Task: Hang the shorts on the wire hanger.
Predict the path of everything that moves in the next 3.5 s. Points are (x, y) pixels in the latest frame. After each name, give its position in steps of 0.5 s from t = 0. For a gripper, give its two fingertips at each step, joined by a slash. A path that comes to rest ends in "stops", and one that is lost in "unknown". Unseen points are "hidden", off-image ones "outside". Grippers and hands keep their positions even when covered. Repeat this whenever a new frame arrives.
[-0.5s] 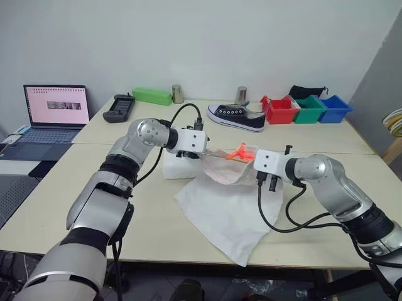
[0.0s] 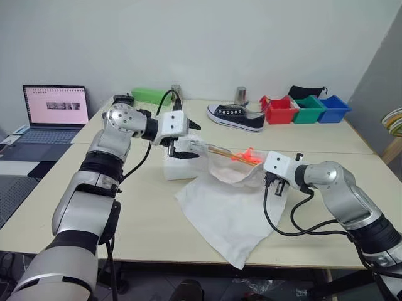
white shorts: (226, 199) (261, 186) (296, 172) (339, 172) (361, 181) (372, 187) stops
wire hanger with orange clip: (236, 157) (292, 151) (349, 145) (396, 150) hidden hidden hidden hidden
left gripper: (201, 129)/(200, 156) (233, 125)/(237, 153) (266, 121)/(274, 151) (299, 110)/(313, 143) (322, 103)/(336, 138) (335, 99)/(350, 135) stops
right gripper: (262, 160)/(259, 166) (310, 160)/(307, 165) (359, 159)/(354, 165) (401, 166)/(398, 172) outside outside outside outside

